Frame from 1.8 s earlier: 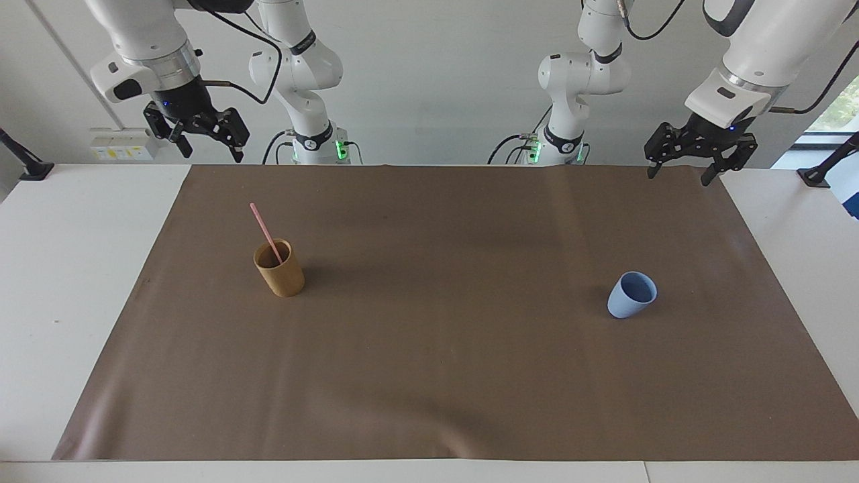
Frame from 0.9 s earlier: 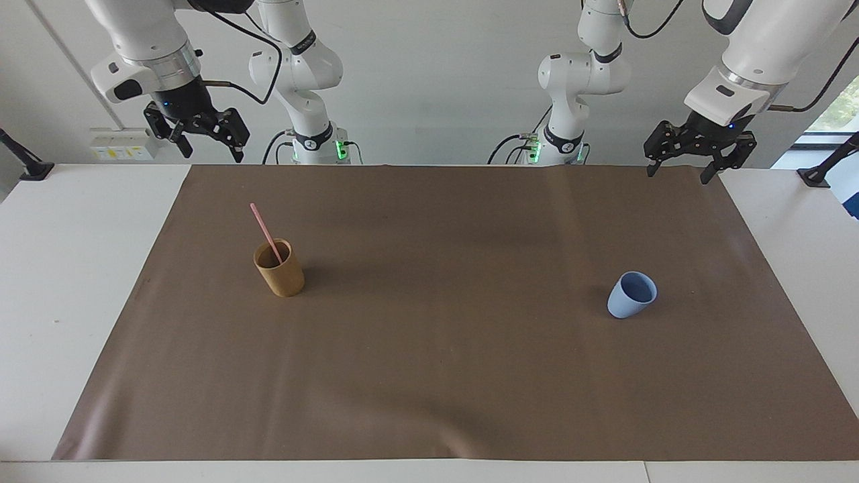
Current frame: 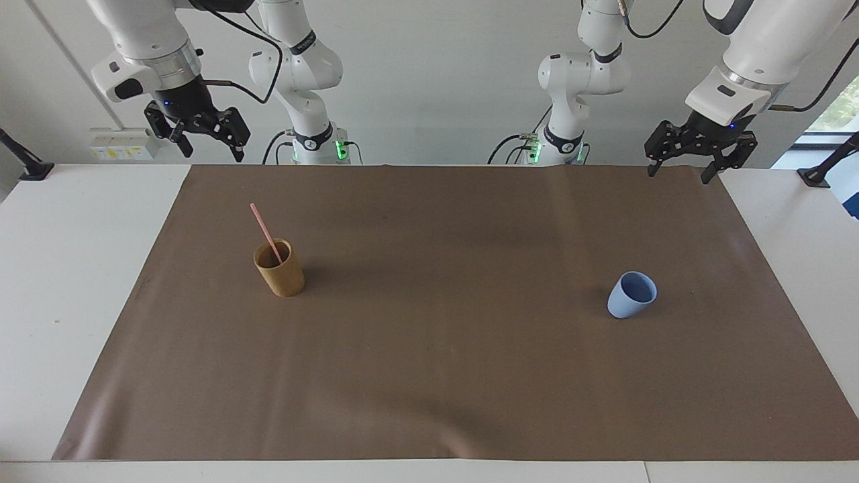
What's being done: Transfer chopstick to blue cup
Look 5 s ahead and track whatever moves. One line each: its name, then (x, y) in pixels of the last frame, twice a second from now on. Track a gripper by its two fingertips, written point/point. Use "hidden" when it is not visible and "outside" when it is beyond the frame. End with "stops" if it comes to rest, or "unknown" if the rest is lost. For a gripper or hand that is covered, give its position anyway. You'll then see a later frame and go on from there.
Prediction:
robot's left gripper: (654, 173)/(704, 179) (659, 173)/(709, 179) (659, 174)/(709, 179) (659, 174)/(708, 179) (659, 174)/(708, 179) (662, 177)/(713, 182) (655, 197)/(703, 202) (646, 219)/(693, 223) (649, 240)/(693, 242) (644, 272)/(684, 274) (642, 282)/(680, 285)

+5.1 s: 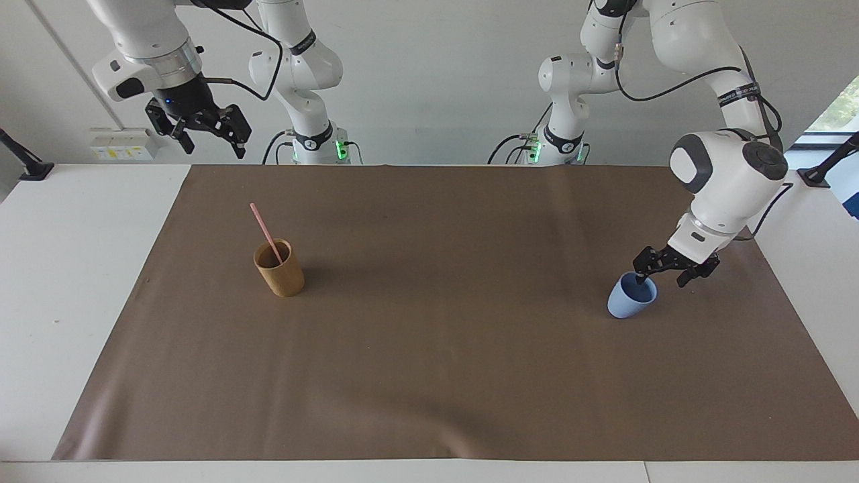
blue cup: (631, 294) (631, 294) (628, 293) (563, 283) (487, 265) (467, 259) (452, 254) stops
robot's left gripper: (639, 286)/(677, 288) (632, 298)/(653, 300) (642, 299)/(643, 299) (580, 291)/(582, 291) (493, 267)/(495, 267) (461, 257)/(464, 257) (453, 254)/(486, 255) (517, 237)/(557, 239) (625, 209)/(671, 214) (671, 174)/(721, 176) (670, 170)/(720, 172)
robot's right gripper: (193, 151)/(240, 155) (193, 151)/(240, 155) (193, 151)/(240, 155) (193, 151)/(240, 155) (193, 151)/(240, 155) (192, 151)/(240, 155) (191, 151)/(238, 155) (201, 166)/(248, 168) (225, 204)/(268, 197) (243, 228)/(283, 213) (241, 230)/(279, 212)

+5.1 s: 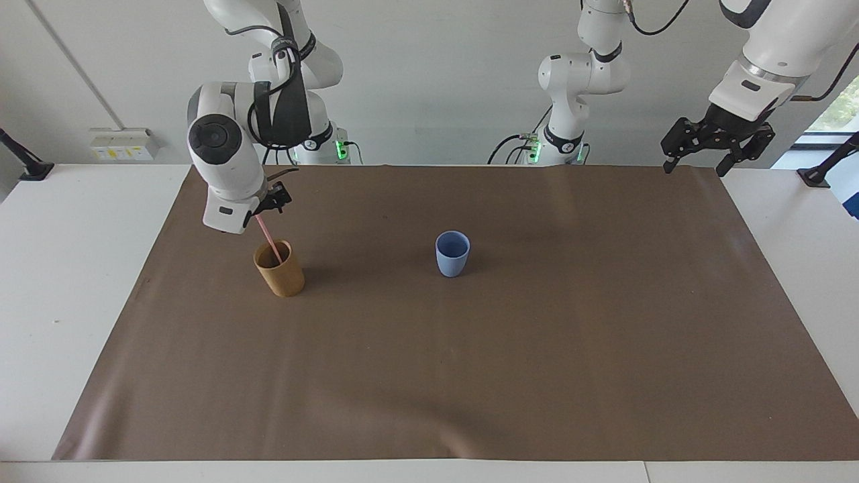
pink chopstick: (271, 243) (271, 243) (270, 240) (267, 228) (273, 190) (326, 174) (375, 178) (434, 195) (455, 200) (455, 217) (454, 229)
robot's right gripper: (241, 228)/(278, 211) (253, 220)/(263, 215) (256, 218)/(259, 217) (246, 195)/(250, 193) (245, 152)/(249, 150) (312, 135)/(315, 134) (385, 139)/(389, 139) (437, 156)/(440, 156) (454, 162)/(457, 162) (454, 177)/(458, 177) (454, 190)/(457, 191)

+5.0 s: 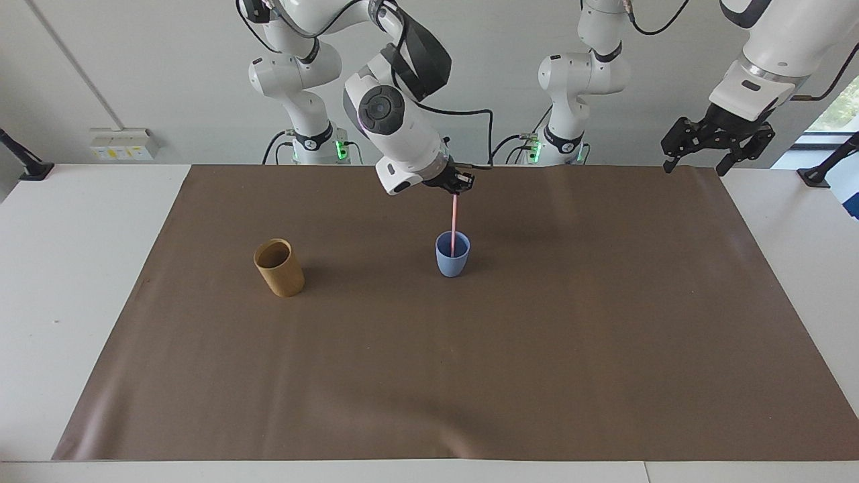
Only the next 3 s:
robot's right gripper: (454, 190)/(457, 191) (438, 188)/(467, 194) (381, 180)/(423, 184) (304, 187)/(348, 195) (250, 178)/(296, 186) (193, 157)/(241, 163) (191, 147)/(241, 148)

